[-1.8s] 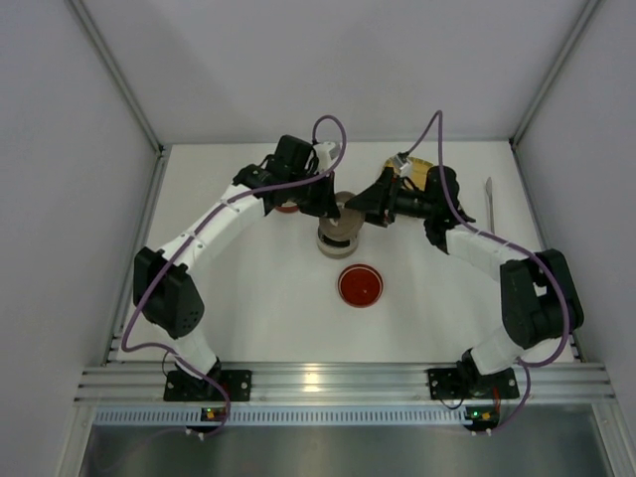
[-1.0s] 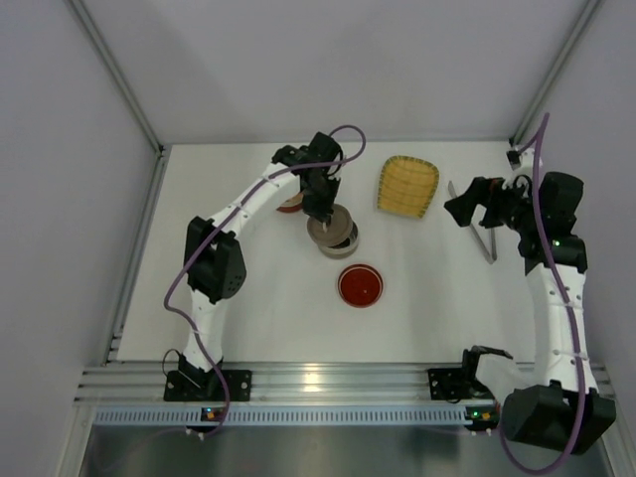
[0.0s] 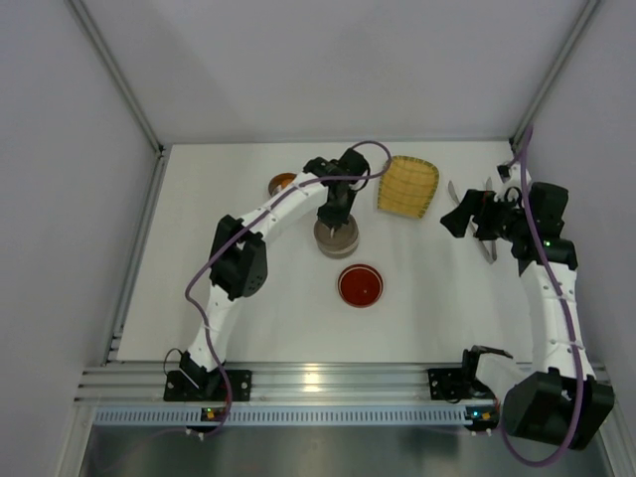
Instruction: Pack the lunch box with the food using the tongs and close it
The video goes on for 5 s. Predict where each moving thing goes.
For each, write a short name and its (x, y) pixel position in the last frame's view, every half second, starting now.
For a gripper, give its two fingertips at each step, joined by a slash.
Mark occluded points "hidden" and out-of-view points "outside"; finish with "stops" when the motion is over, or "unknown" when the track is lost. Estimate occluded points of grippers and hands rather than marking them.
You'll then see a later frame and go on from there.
brown round lid with handle: (336, 234) (337, 234) (337, 235) (331, 243) (309, 266) (301, 276) (299, 287) (295, 301) stops
brown round container: (338, 238) (338, 238) (337, 239) (331, 246) (309, 269) (301, 279) (300, 290) (296, 305) stops
robot's left gripper: (333, 228)/(334, 228) (336, 229)/(337, 229) (337, 230)/(337, 230) (329, 239)/(330, 239) (301, 267)/(302, 268) (303, 271)/(303, 272) (299, 273)/(299, 283) (294, 292)/(292, 306) (295, 302)/(295, 304) (298, 290)/(298, 291) (296, 287)/(297, 305)
robot's right gripper: (443, 219)/(472, 218) (440, 223)/(469, 222) (439, 225)/(467, 224) (437, 226)/(464, 224) (436, 226)/(463, 225) (434, 230)/(460, 224) (432, 233)/(457, 225) stops

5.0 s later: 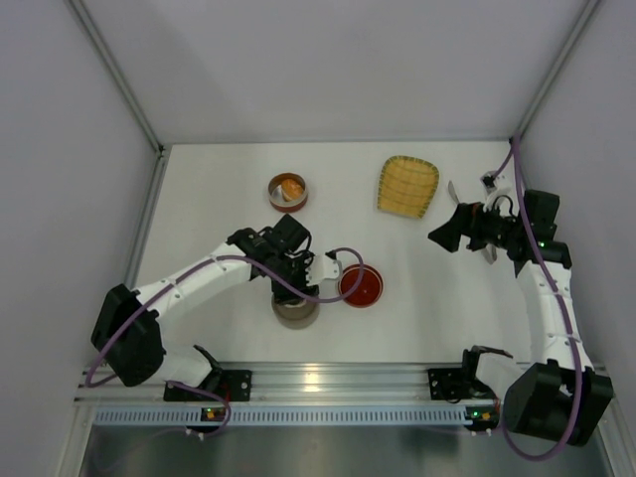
red round lid with handle: (361, 285) (361, 285) (361, 285) (361, 285) (359, 284) (356, 282) (348, 229) (350, 229) (352, 237) (351, 248) (345, 259)
robot's left gripper: (296, 286)/(297, 303) (300, 295)/(301, 314) (309, 247)/(315, 258) (286, 226)/(294, 234) (280, 225)/(288, 232) (276, 218)/(284, 225) (282, 224)/(287, 233) (311, 225)/(313, 236) (312, 206)/(312, 236) (321, 223)/(316, 260) (342, 236)/(332, 270)
robot's right gripper: (430, 234)/(454, 228) (427, 242)/(444, 231) (379, 287)/(377, 271) (368, 313)/(363, 301) (364, 310)/(360, 302) (360, 307)/(360, 306) (358, 239)/(358, 239) (361, 243)/(361, 243) (361, 249)/(361, 249) (359, 261)/(358, 261) (353, 267)/(353, 267)

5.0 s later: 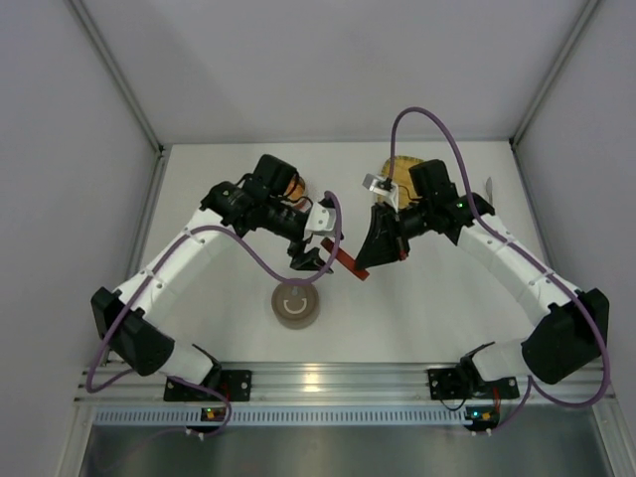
red round lid with handle: (345, 259) (343, 268) (347, 264) (353, 258) (355, 257) (362, 232) (362, 211) (363, 209) (363, 209) (362, 215) (362, 216)
robot's left gripper: (343, 239)/(333, 271) (337, 263)/(335, 271) (344, 259)/(343, 265) (351, 252)/(351, 258) (343, 236)/(347, 261) (291, 202)/(312, 214) (332, 216)/(347, 222) (338, 213)/(351, 216) (338, 212)/(349, 215) (344, 209)/(353, 212) (346, 208)/(357, 213)
robot's right gripper: (353, 267)/(353, 267) (365, 266)/(353, 245) (369, 283)/(364, 260) (363, 275)/(361, 263) (358, 267)/(357, 264) (361, 226)/(362, 225) (360, 214)/(361, 213) (359, 215)/(360, 214) (360, 215)/(362, 215) (360, 222)/(363, 221) (359, 223)/(361, 223)

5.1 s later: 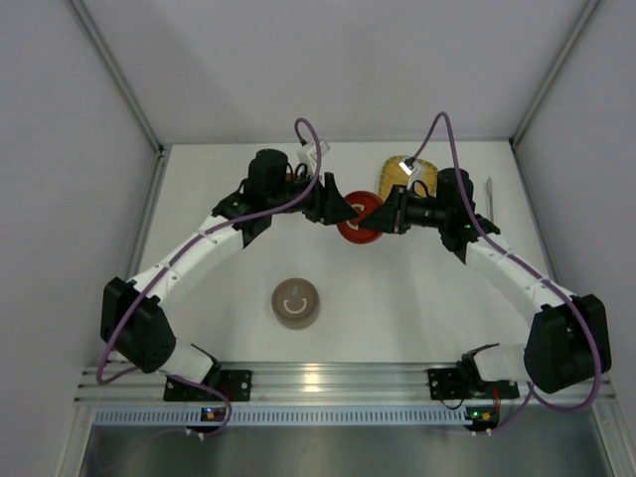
red round lid with handle: (362, 217) (361, 217) (362, 218) (364, 220) (367, 223) (372, 205) (377, 180) (396, 170) (413, 169) (386, 196) (386, 196)
robot's left gripper: (347, 209)/(359, 214) (347, 209)/(360, 214) (347, 209)/(360, 214) (355, 221)/(361, 222) (363, 217)/(365, 217) (361, 214)/(365, 215) (345, 191)/(355, 198) (338, 191)/(342, 218) (336, 167)/(341, 204) (366, 170)/(368, 199) (369, 186)/(369, 197)
robot's right gripper: (359, 223)/(361, 223) (358, 223)/(360, 223) (358, 223)/(360, 223) (359, 218)/(360, 218) (359, 219)/(360, 219) (360, 217)/(361, 217) (368, 180)/(369, 178) (387, 171)/(388, 164) (406, 173)/(408, 166) (378, 205)/(378, 198) (377, 202)/(377, 194)

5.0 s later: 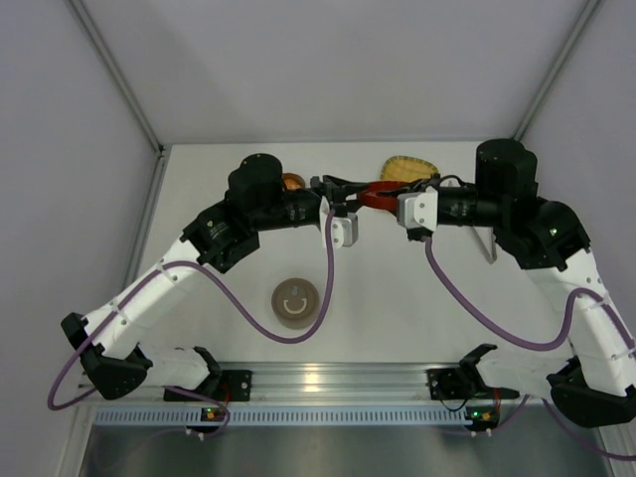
red round lid with handle: (386, 196) (379, 190) (380, 182) (379, 170) (372, 158) (366, 147) (368, 146) (365, 148) (361, 148) (365, 143) (367, 141)
robot's left gripper: (369, 186)/(369, 197) (359, 182)/(360, 193) (355, 160)/(361, 206) (309, 158)/(325, 204) (346, 156)/(356, 203) (346, 141)/(362, 189) (348, 138)/(365, 185) (351, 146)/(368, 190) (362, 192)/(367, 227) (346, 149)/(365, 182) (354, 139)/(374, 165)
robot's right gripper: (377, 202)/(377, 194) (380, 195)/(380, 188) (381, 191)/(381, 184) (380, 165)/(383, 157) (367, 146)/(371, 138) (366, 153)/(369, 145) (367, 154)/(371, 146) (366, 157)/(369, 149) (360, 157)/(363, 149) (365, 147)/(369, 139) (366, 145)/(370, 137)

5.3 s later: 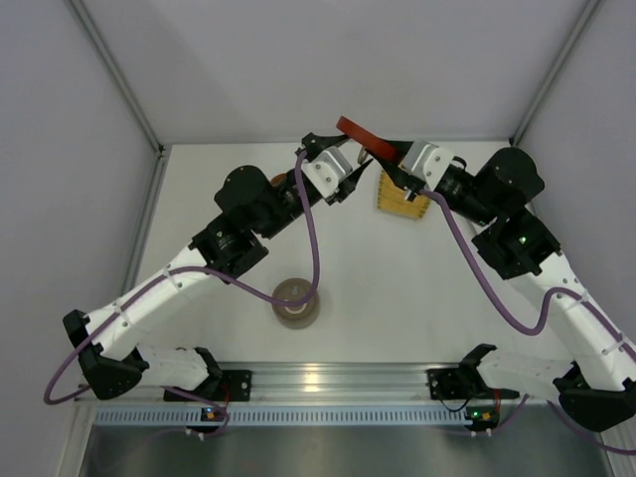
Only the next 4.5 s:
red round lid with handle: (368, 139) (370, 138) (345, 126) (335, 145) (350, 191) (361, 202) (361, 201) (363, 202) (360, 209) (356, 207)
robot's left gripper: (353, 134)/(372, 157) (363, 145)/(366, 149) (349, 135)/(350, 136) (330, 158)/(330, 158) (341, 196)/(342, 196) (351, 203)/(352, 204) (351, 202)/(351, 203) (354, 204)/(355, 205) (354, 208)/(354, 208) (355, 202)/(356, 203)
robot's right gripper: (366, 146)/(370, 138) (368, 146)/(372, 138) (367, 154)/(400, 107) (395, 158)/(422, 127) (375, 192)/(393, 181) (363, 193)/(376, 188) (362, 195)/(375, 191) (362, 196)/(369, 195) (360, 201)/(362, 201) (363, 198)/(363, 200)

